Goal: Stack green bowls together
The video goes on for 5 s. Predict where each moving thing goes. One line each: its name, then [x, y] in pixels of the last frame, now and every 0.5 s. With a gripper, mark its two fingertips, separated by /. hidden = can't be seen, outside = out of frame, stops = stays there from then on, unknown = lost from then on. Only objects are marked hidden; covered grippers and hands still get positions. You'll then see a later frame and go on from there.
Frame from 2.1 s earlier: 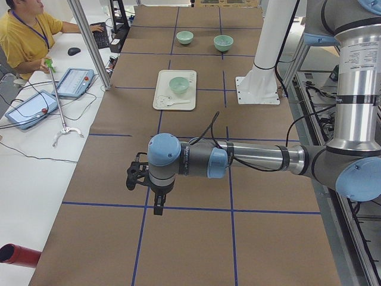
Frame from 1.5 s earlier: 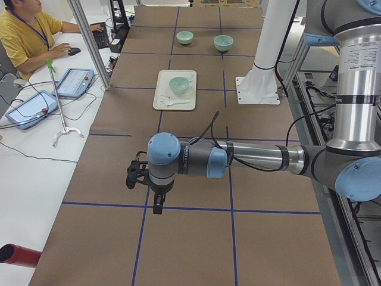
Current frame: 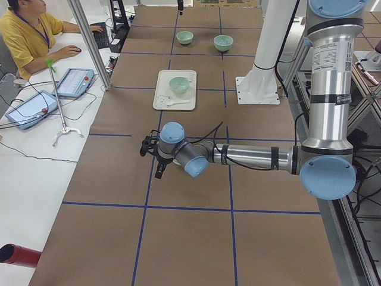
light green bowl: [180, 158] [180, 158] [176, 150] [173, 130] [169, 101] [169, 79] [176, 81] [179, 84] stops
left gripper: [158, 178]/[160, 174] [173, 170]/[174, 165] [175, 162]/[176, 158] [174, 143]/[175, 139] [172, 111]/[173, 108] [173, 87]/[174, 84] [179, 88]/[180, 86] [180, 92]/[184, 89] [170, 133]/[175, 130] [161, 175]/[165, 170] [151, 217]/[156, 211]

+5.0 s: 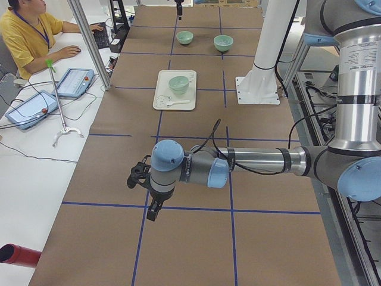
light green bowl: [185, 38] [184, 38] [184, 39] [178, 42] [170, 50] [168, 61] [175, 75] [179, 82] stops
left gripper: [151, 220]/[155, 213] [155, 222]/[159, 216] [159, 225]/[162, 219] [163, 227]/[165, 221] [165, 228]/[166, 222] [163, 224]/[165, 218] [163, 221]/[164, 215] [162, 220]/[163, 214] [162, 219]/[163, 213] [162, 217]/[163, 212] [162, 216]/[164, 210]
right gripper: [180, 20]/[180, 17] [181, 25]/[181, 23] [182, 31]/[182, 29] [178, 38]/[178, 36] [171, 46]/[171, 44] [169, 56]/[169, 54] [176, 70]/[177, 67] [180, 76]/[181, 74] [178, 73]/[179, 70] [170, 55]/[171, 52] [163, 36]/[162, 33]

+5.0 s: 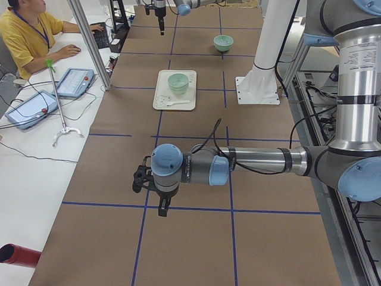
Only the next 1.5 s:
left gripper: [162, 216]/[164, 210] [161, 211]/[163, 206] [160, 207]/[163, 202] [160, 203]/[162, 198]

